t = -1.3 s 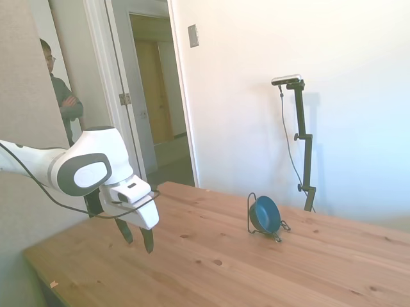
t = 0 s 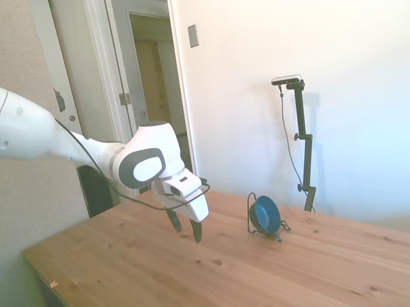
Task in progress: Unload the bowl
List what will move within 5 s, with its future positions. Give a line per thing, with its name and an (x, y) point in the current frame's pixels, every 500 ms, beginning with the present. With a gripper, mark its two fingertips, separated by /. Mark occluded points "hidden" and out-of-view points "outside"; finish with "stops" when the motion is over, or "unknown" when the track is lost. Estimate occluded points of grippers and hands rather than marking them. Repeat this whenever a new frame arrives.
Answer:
blue bowl: (265, 215) (265, 215) (265, 215) (265, 215) (265, 215) (265, 215) (265, 215) (265, 215) (267, 210) (271, 205) (267, 202)
gripper: (198, 239)/(180, 229) (231, 227)/(213, 218) (266, 219)/(244, 211) (268, 211)/(244, 207) (277, 212)/(251, 209) (271, 214)/(245, 213) (266, 218)/(242, 217) (261, 214)/(246, 213) (254, 212)/(252, 212) (257, 202)/(257, 202) (251, 192)/(251, 192)

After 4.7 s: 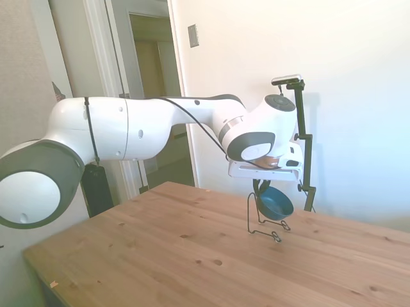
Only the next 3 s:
blue bowl: (275, 203) (258, 207) (238, 227) (228, 245) (220, 259) stops
gripper: (258, 194)/(258, 194) (242, 196)/(242, 196) (208, 225)/(208, 225) (193, 248)/(193, 248) (200, 256)/(200, 256) (206, 254)/(195, 256) (226, 243)/(205, 245)

